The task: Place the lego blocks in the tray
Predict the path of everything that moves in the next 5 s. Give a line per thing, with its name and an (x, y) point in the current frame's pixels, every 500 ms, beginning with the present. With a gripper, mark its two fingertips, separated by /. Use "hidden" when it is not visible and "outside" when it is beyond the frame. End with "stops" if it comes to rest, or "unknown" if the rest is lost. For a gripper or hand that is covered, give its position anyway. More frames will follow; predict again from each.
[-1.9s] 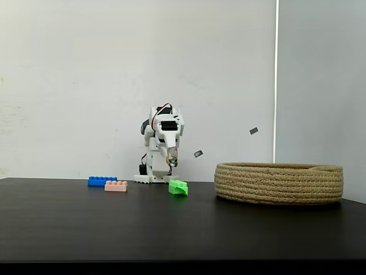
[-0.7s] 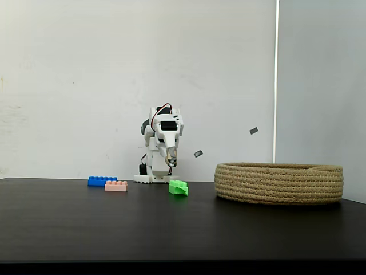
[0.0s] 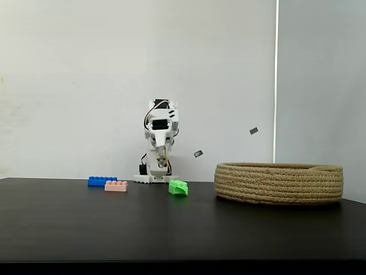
pink lego block: (116, 186) (116, 186) (116, 186) (116, 186) (117, 186) (117, 186) (163, 143) (224, 131) (246, 133) hidden hidden
gripper: (168, 163)/(162, 164) (146, 166)/(117, 167) (128, 185)/(100, 185) (124, 195)/(98, 194) (121, 196)/(99, 195) (120, 197)/(110, 196) (161, 143)/(151, 144) (233, 135)/(223, 138) (252, 137)/(232, 144) (250, 136)/(218, 152) (201, 153)/(163, 167)

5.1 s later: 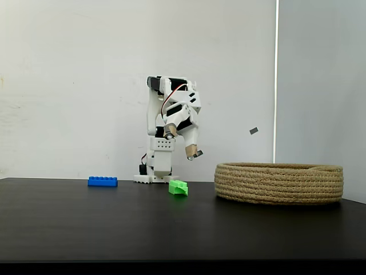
green lego block: (178, 187) (178, 187) (178, 187) (178, 187) (178, 187) (184, 187) (196, 150) (245, 115) hidden hidden hidden
gripper: (195, 155)/(161, 171) (192, 174)/(172, 188) (190, 184)/(171, 198) (188, 194)/(169, 208) (185, 199)/(171, 208) (185, 197)/(178, 201) (200, 149)/(193, 156) (251, 110)/(238, 122) (238, 120)/(210, 144) (142, 151)/(104, 154) (126, 173)/(90, 171)

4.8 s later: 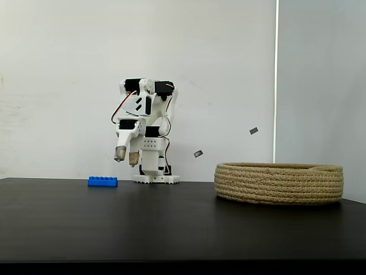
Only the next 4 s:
blue lego block: (102, 182) (102, 182) (104, 182) (108, 152) hidden hidden hidden hidden hidden
gripper: (136, 172)/(100, 171) (109, 180)/(71, 176) (100, 198)/(88, 197) (106, 160)/(98, 159) (209, 109)/(200, 111) (242, 103)/(212, 126) (202, 109)/(198, 111) (178, 154)/(178, 154) (179, 169)/(179, 169)

